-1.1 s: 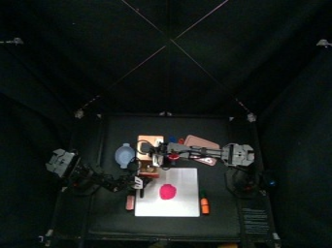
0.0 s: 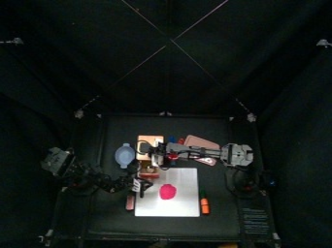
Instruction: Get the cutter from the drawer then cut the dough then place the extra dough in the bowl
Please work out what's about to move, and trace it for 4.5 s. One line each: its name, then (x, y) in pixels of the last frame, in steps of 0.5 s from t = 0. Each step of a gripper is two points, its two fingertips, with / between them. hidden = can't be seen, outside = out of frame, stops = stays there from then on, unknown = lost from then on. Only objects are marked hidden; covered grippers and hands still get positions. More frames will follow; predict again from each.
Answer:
small metal cookie cutter: (150, 169) (150, 169) (150, 169) (150, 169) (150, 169) (150, 169) (150, 169) (151, 169) (157, 170) (176, 176)
left gripper: (153, 184)/(145, 178) (147, 179)/(142, 174) (142, 174)/(140, 170) (137, 169)/(137, 167) (135, 169)/(135, 166) stops
right gripper: (154, 150)/(154, 153) (153, 153)/(153, 157) (153, 156)/(153, 162) (152, 159)/(152, 167) (151, 162)/(151, 171) (150, 165)/(150, 172) (150, 167)/(150, 171) (151, 167)/(151, 170) (157, 167)/(157, 171) (176, 172)/(176, 176)

